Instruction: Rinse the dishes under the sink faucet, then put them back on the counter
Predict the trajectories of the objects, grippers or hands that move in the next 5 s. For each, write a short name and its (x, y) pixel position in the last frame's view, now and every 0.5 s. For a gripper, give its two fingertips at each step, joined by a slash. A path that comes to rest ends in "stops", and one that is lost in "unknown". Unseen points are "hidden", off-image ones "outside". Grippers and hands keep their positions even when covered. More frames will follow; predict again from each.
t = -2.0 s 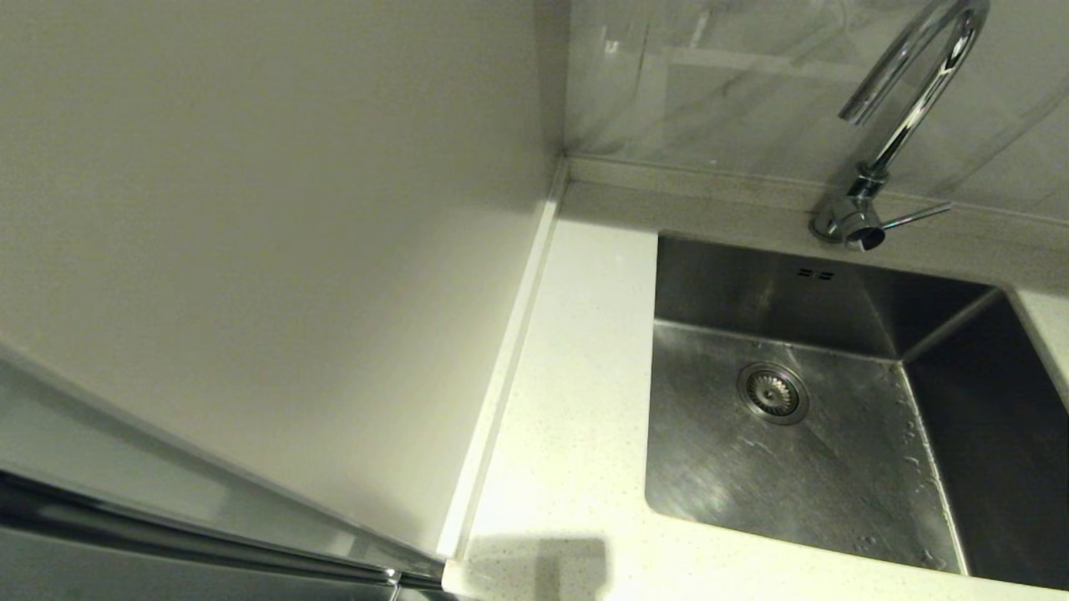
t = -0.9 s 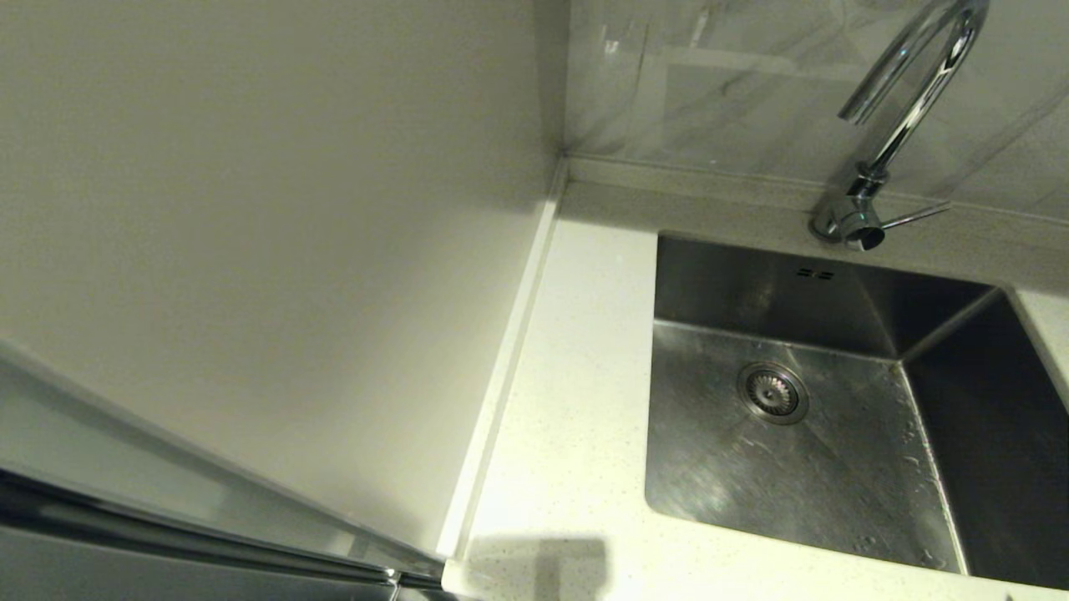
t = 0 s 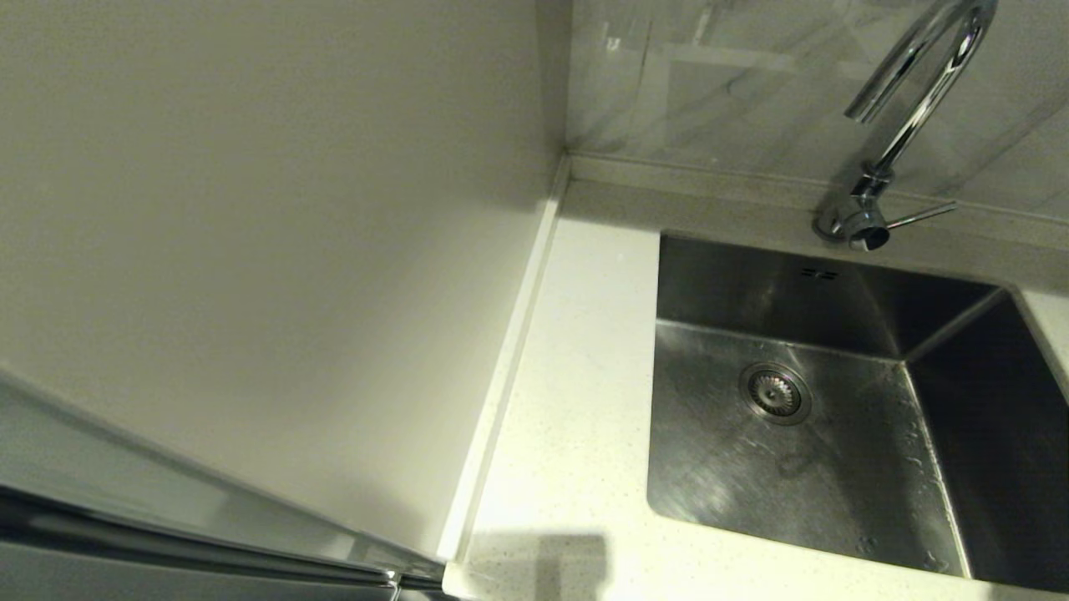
robot's right gripper: outside outside outside outside outside outside outside outside outside outside (969, 389)/(971, 388)

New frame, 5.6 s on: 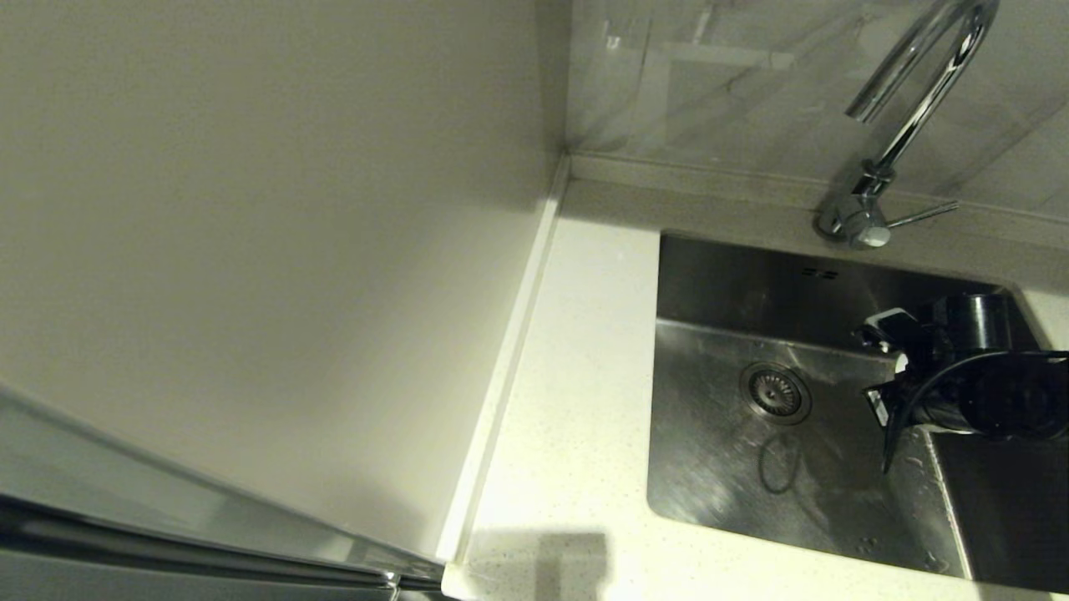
pale green bowl: (952, 389) (898, 415) (875, 414) stops
robot's right gripper: (887, 400)/(890, 399) (851, 419)/(853, 418) (833, 422)/(840, 421) (823, 420)/(869, 415) (906, 383)/(986, 377) outside outside outside outside outside outside

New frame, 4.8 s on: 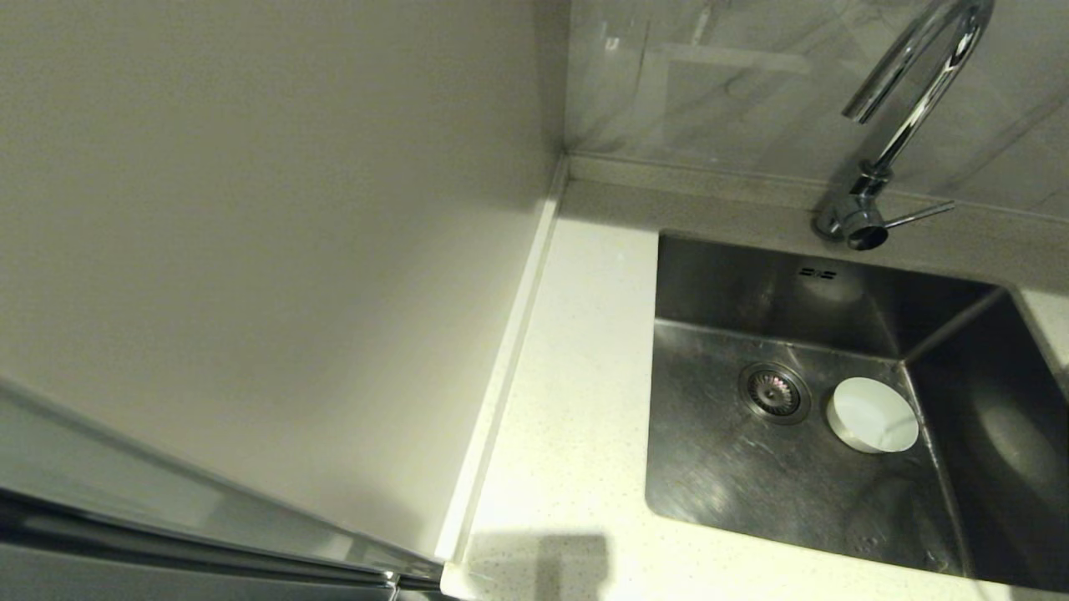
pink bowl: hidden (964, 437) (923, 450) (866, 472) (859, 483) stops
robot's right gripper: outside (967, 413)/(969, 413) (860, 450)/(862, 450) (815, 469)/(816, 469) (811, 475)/(813, 475) (811, 479)/(820, 479) (804, 467)/(854, 472) (878, 417)/(959, 432) outside outside outside

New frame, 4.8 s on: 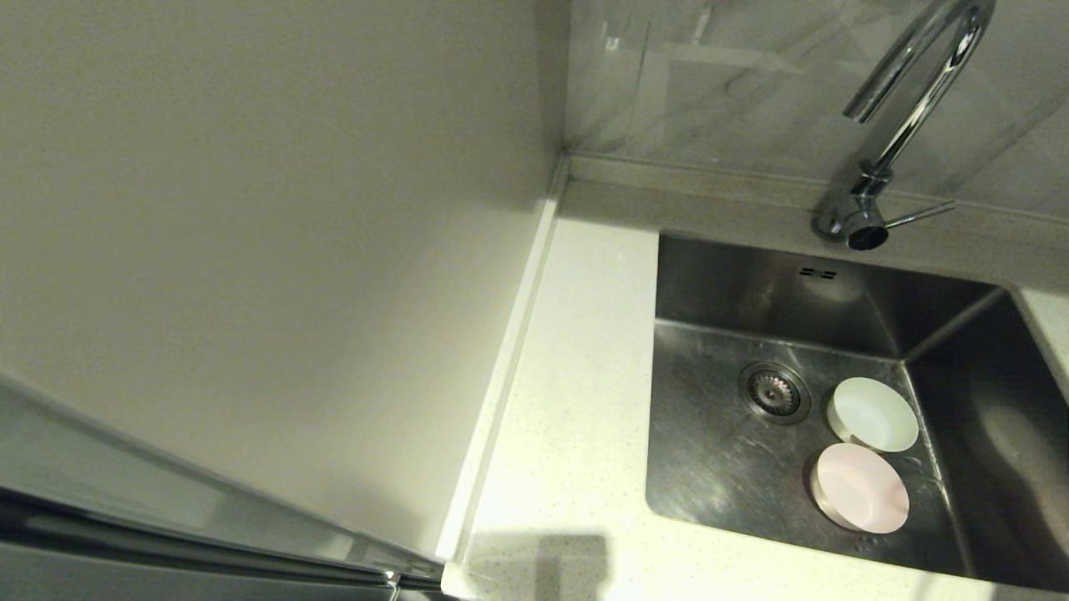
light blue bowl: hidden hidden hidden hidden hidden hidden hidden (991, 416) (919, 418) (812, 421) (772, 430)
robot's right gripper: outside outside outside outside outside outside outside (1004, 415)/(1007, 416) (826, 387)/(829, 387) (746, 411)/(748, 411) (728, 439)/(729, 439)

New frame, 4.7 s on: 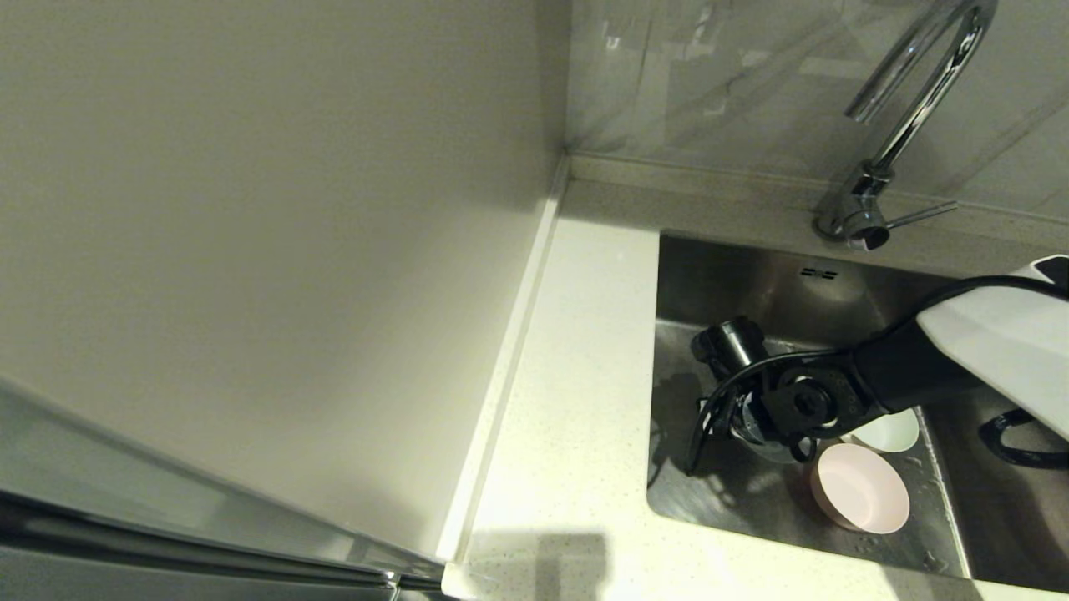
light blue bowl: (777, 422) (770, 434) stops
robot's right gripper: (735, 419)/(737, 419) (725, 441)/(727, 441) (727, 442)/(729, 442) (719, 443)/(745, 440) (739, 419)/(797, 415) (965, 392)/outside outside outside outside outside outside

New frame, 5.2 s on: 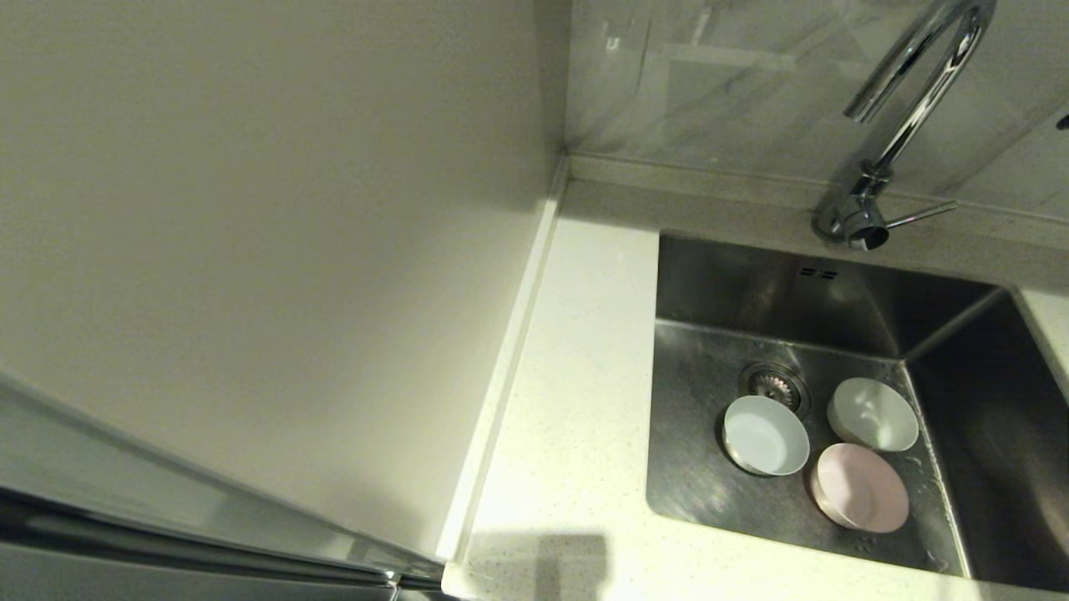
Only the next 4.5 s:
robot's right gripper: outside (1040, 151)/(1042, 153) (985, 166)/(987, 167) (959, 177)/(960, 178) (945, 209)/(947, 210) (969, 213)/(971, 214) outside outside stops

